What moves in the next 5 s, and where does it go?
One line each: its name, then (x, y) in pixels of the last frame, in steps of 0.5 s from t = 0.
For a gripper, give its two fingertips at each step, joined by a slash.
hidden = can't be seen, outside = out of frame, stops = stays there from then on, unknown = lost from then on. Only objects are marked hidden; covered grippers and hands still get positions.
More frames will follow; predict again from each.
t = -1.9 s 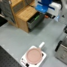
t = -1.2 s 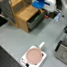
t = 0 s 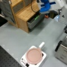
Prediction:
glass oven door with black frame: (66, 33) (66, 33) (66, 33) (66, 33) (66, 33) (66, 33) (66, 33) (66, 32) (64, 32) (62, 31) (61, 31)
gripper: (50, 15)/(58, 14) (58, 19)/outside outside outside outside outside outside outside (65, 22)/outside (61, 22)/outside (59, 25)/outside

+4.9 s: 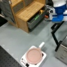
glass oven door with black frame: (61, 31) (61, 31) (59, 32) (58, 33) (57, 33) stops
gripper: (59, 25)/outside (58, 25)/outside (55, 23)/(63, 23) (52, 22)/(61, 22) (53, 22)/(61, 21) (55, 23)/(63, 22) (56, 25)/(65, 25) (56, 26)/(66, 26) (57, 26)/(66, 26) (57, 27)/(66, 25) (58, 28)/(66, 25)

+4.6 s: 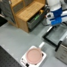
gripper: (57, 27)/(66, 25) (58, 28)/outside (59, 29)/outside (61, 29)/outside (64, 31)/outside (66, 33)/outside (66, 36)/outside outside outside outside outside

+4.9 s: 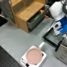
metal oven tray: hidden (66, 38) (66, 38) (66, 38) (66, 38) (66, 38) (66, 37) (65, 37) (64, 36) stops
gripper: outside (65, 32)/outside (65, 32)/outside (65, 32)/outside (65, 32)/outside (65, 32)/outside (65, 32)/(66, 31) (63, 31)/(65, 30) (63, 31)/(66, 29) (61, 32)/outside (60, 31)/outside

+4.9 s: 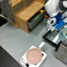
gripper: (60, 31)/outside (59, 29)/outside (59, 28)/outside (60, 29)/outside (61, 29)/outside (60, 30)/outside (60, 31)/outside (60, 31)/outside (60, 31)/outside (59, 31)/outside (60, 31)/outside

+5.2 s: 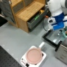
teal bowl: (66, 32) (66, 32) (66, 32) (66, 31) (65, 30) (61, 31) (56, 32) (52, 31) (44, 32) (35, 33) (26, 36)
orange toy carrot: (66, 33) (66, 31) (66, 30) (66, 30) (64, 29) (60, 30) (54, 30) (50, 30) (44, 32) (36, 33) (29, 36)
gripper: (61, 31)/(66, 30) (63, 30)/(64, 30) (63, 30)/(64, 30) (63, 30)/(63, 30) (59, 29)/(60, 28) (54, 29)/(55, 29) (49, 28)/(49, 28) (45, 28)/(45, 28) (39, 30)/(39, 30) (28, 29)/(29, 29) (20, 31)/(20, 31)

